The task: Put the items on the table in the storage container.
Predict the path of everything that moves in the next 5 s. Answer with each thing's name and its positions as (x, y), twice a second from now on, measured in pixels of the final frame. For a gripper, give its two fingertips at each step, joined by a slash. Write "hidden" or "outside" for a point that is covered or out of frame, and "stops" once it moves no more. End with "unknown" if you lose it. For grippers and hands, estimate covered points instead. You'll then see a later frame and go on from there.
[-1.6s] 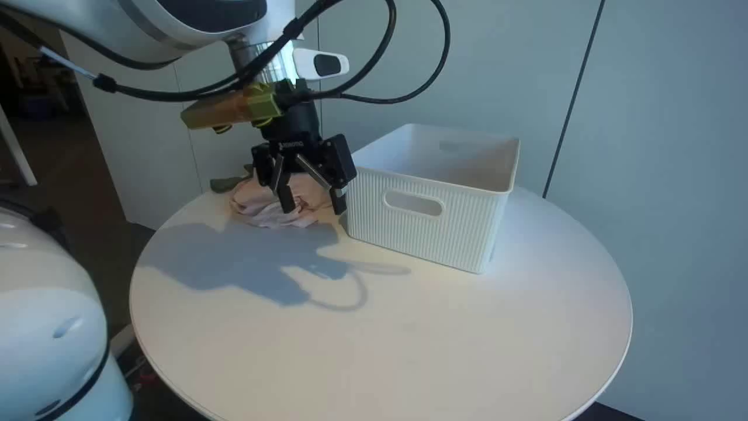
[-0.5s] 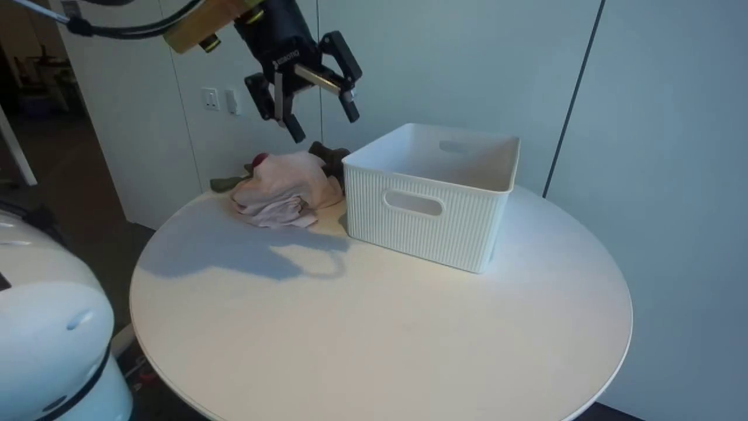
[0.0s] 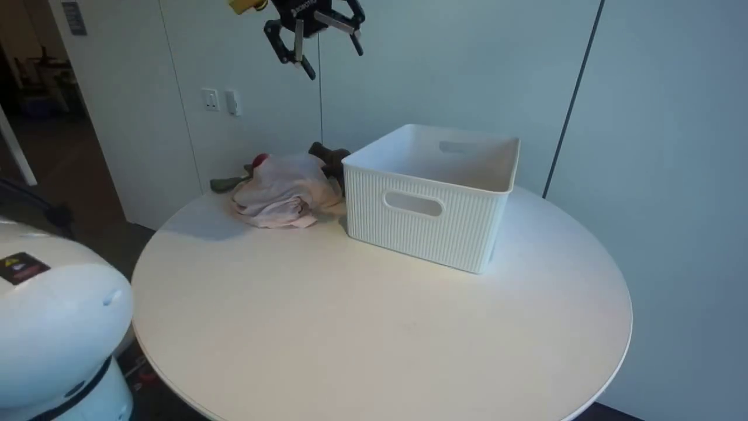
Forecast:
gripper: (360, 54)/(317, 77) (327, 100)/(289, 107) (331, 145)/(295, 146) (325, 178)/(292, 173) (324, 174)/(310, 171) (314, 110)/(312, 110) (307, 101)/(281, 95) (324, 134)/(288, 129) (333, 174)/(300, 171) (327, 187)/(302, 182) (324, 165)/(316, 163)

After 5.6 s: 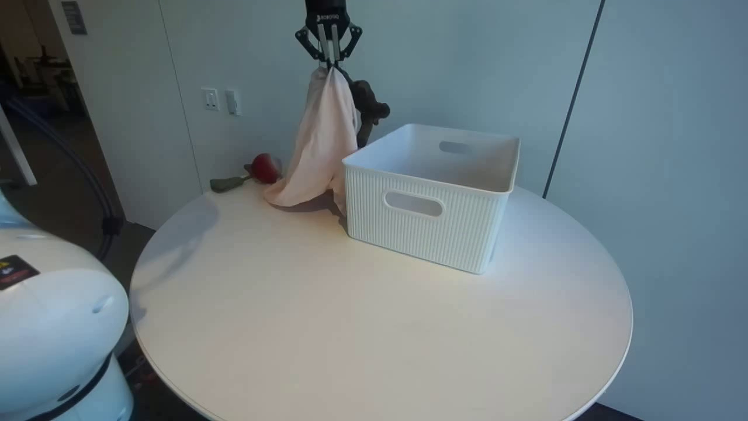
peach cloth: (319, 150) (377, 116) (418, 117) (405, 167) (394, 184) stops
brown plush toy: (363, 110) (440, 57) (491, 55) (452, 146) (429, 182) stops
magenta cloth: hidden hidden (338, 179) (338, 179) (338, 179) (338, 179) (338, 179) (338, 180) (339, 184) (344, 158) (360, 130)
gripper: (339, 78)/(334, 79) outside (461, 23)/(456, 26) (426, 126)/(419, 129) (432, 74)/(401, 89) (364, 18)/(324, 31) (351, 99)/(314, 102) (360, 150)/(325, 153) (365, 180)/(342, 180) (361, 150)/(358, 150) (361, 56)/(359, 57)

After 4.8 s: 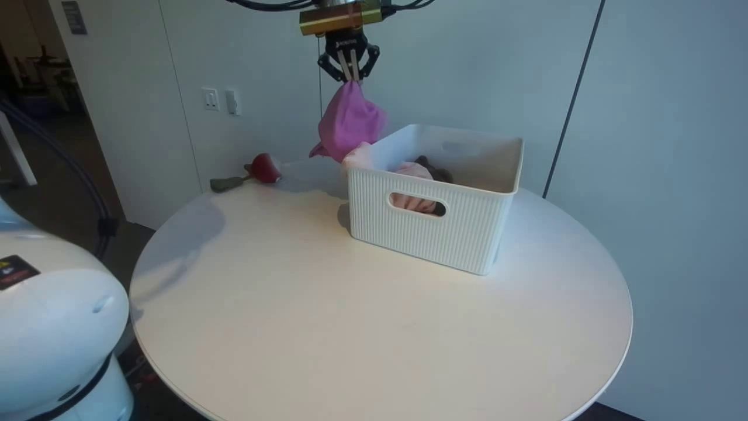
magenta cloth: (349, 125) (376, 136) (402, 147) (424, 165) (435, 181) (434, 186) stops
plush radish with green leaves: (252, 173) (252, 173) (252, 173) (252, 173) (252, 173) (252, 173) (252, 173) (252, 173) (254, 173) (256, 173) (269, 161)
gripper: (358, 96)/(356, 97) outside (432, 69)/(430, 70) (434, 101)/(411, 107) outside/(329, 19) (314, 59)/(277, 68) (308, 110)/(275, 116) (297, 137)/(265, 142) (290, 156)/(261, 159) (292, 164)/(270, 166) (284, 165)/(277, 165)

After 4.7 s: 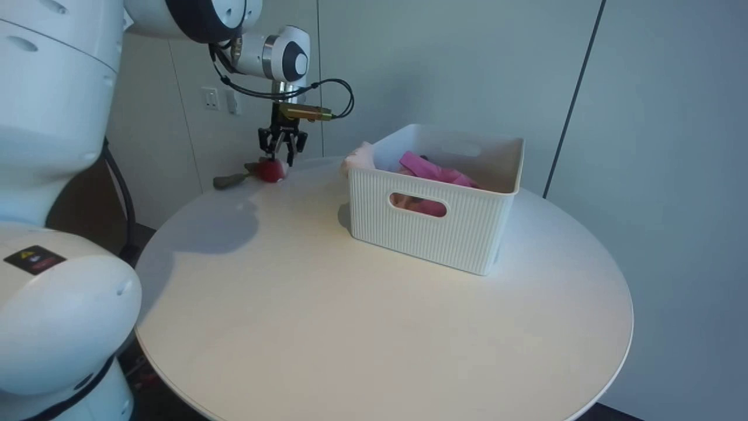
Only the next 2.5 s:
plush radish with green leaves: (257, 173) (274, 156) (291, 138) (310, 121) (356, 116) (401, 111)
gripper: (289, 166)/(272, 166) (285, 164)/(282, 164) (294, 156)/(291, 156) (316, 101)/(313, 101) (348, 38)/(344, 40) (409, 57)/(404, 58)

